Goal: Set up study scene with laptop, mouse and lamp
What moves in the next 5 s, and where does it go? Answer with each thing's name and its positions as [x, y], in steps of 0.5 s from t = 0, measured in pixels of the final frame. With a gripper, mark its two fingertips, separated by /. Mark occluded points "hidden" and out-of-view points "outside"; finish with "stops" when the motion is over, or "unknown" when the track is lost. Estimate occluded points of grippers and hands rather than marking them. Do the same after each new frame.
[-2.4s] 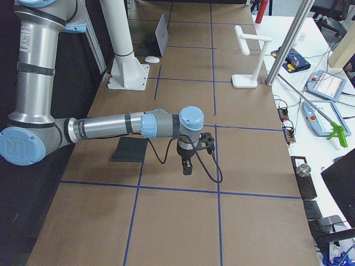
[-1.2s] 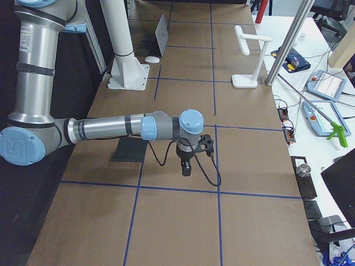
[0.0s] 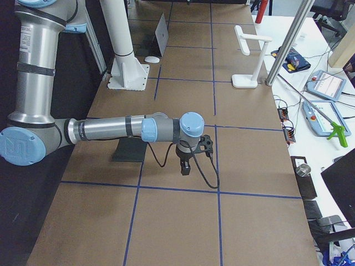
grey laptop: [155, 40] [155, 40] [155, 40] [155, 40] [155, 40] [155, 40] [155, 40] [160, 37] [164, 34] [171, 34] [184, 43]
robot's left gripper: [189, 1]/[187, 4] [172, 8]/[174, 12] [163, 10]/[170, 14] [157, 15]/[166, 20] [153, 16]/[163, 21] [152, 19]/[161, 23] [153, 22]/[159, 24] [156, 22]/[158, 23] [167, 15]/[167, 15] [178, 12]/[178, 12] [199, 22]/[200, 21]
robot's right gripper: [181, 154]/[184, 172] [181, 154]/[183, 172] [182, 153]/[185, 171] [183, 152]/[188, 169] [184, 152]/[189, 169] [184, 152]/[189, 170] [183, 154]/[188, 172] [183, 154]/[188, 172] [183, 154]/[188, 172] [183, 156]/[187, 174] [185, 161]/[189, 178]

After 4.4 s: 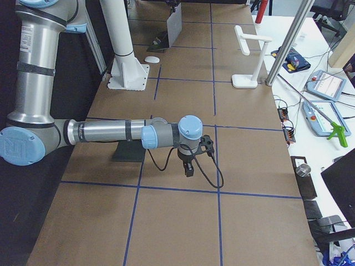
grey laptop: [168, 32] [181, 41] [195, 50] [205, 58] [208, 63] [212, 69] stops
robot's left gripper: [174, 12]/[175, 12] [194, 19]/[194, 19] [210, 28]/[210, 28] [215, 41]/[215, 41] [222, 49]/[223, 48] [222, 50]/[222, 49] [219, 48]/[222, 47] [211, 43]/[222, 39] [197, 37]/[208, 34] [195, 35]/[206, 32] [195, 35]/[206, 32]
robot's right gripper: [183, 156]/[187, 173] [184, 160]/[189, 177] [186, 162]/[191, 179] [186, 161]/[191, 179] [186, 161]/[191, 179] [186, 161]/[191, 179] [186, 161]/[192, 178] [189, 156]/[194, 173] [185, 145]/[186, 162] [161, 146]/[158, 162] [146, 148]/[143, 164]

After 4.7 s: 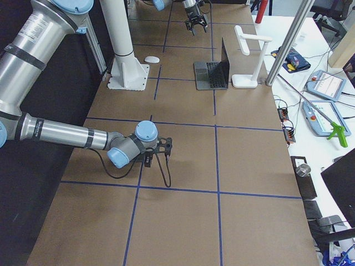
black mouse pad: [130, 150] [130, 150] [130, 150] [136, 141] [145, 127] [155, 113] [169, 102] [186, 93] [202, 83] [209, 86] [207, 97]
robot's right gripper: [152, 147]/[149, 163] [145, 147]/[142, 162] [142, 148]/[140, 162] [138, 155]/[137, 163] [140, 153]/[140, 153] [157, 124]/[157, 124] [181, 87]/[181, 87] [196, 71]/[196, 71] [210, 67]/[210, 67] [215, 85]/[215, 85] [215, 100]/[215, 100]

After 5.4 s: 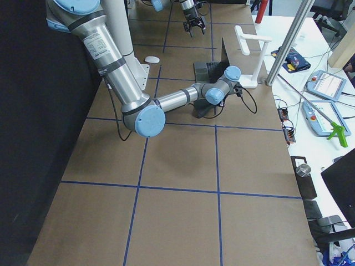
black mouse pad: [206, 105] [209, 110] stops
robot's left gripper: [193, 36]/[203, 34] [193, 36]/[204, 33] [191, 37]/[202, 34] [175, 45]/[184, 46] [159, 47]/[161, 54] [151, 51]/[150, 58] [150, 53]/[148, 60] [151, 53]/[149, 61] [152, 55]/[150, 63] [153, 57]/[151, 63] [154, 57]/[153, 61]
robot's right gripper: [216, 103]/[216, 103] [218, 102]/[219, 106] [229, 95]/[229, 108] [235, 104]/[234, 118] [233, 106]/[232, 121] [233, 106]/[232, 121] [233, 106]/[231, 121] [232, 106]/[231, 121] [232, 105]/[231, 120] [232, 103]/[231, 118] [232, 102]/[231, 117]

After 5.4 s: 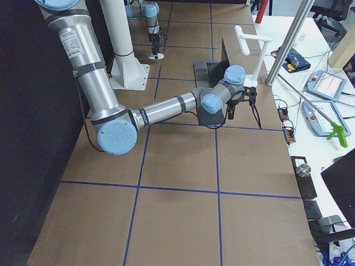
white computer mouse: [156, 56] [166, 66] [175, 76] [184, 87] [190, 95] hidden hidden hidden hidden hidden [212, 106]
robot's left gripper: [158, 55]/[156, 59] [165, 63]/[164, 66] [179, 77]/[177, 81] [189, 93]/[187, 98] [196, 98]/[195, 104] [206, 97]/[206, 103] [210, 96]/[211, 102] [210, 94]/[211, 102] [215, 90]/[217, 97] [214, 73]/[216, 79] [204, 45]/[203, 50]
robot's right gripper: [232, 102]/[231, 117] [231, 103]/[230, 118] [230, 104]/[229, 119] [230, 105]/[229, 120] [229, 105]/[228, 120] [226, 105]/[225, 120] [224, 106]/[223, 121] [223, 107]/[222, 121] [223, 107]/[222, 121] [226, 115]/[225, 131] [222, 136]/[223, 153]

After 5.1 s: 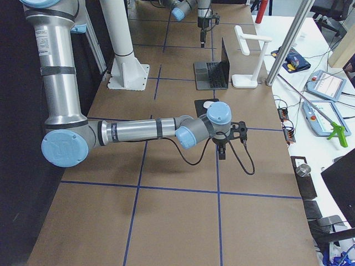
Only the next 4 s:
robot's left gripper: [203, 43]/[202, 47] [202, 20]/[198, 24] [204, 0]/[199, 5] outside outside stops
robot's right gripper: [221, 138]/[222, 156] [215, 155]/[218, 174] [209, 162]/[212, 181] [199, 165]/[202, 184] [188, 169]/[190, 189] [184, 172]/[186, 191] [185, 169]/[187, 188] stops

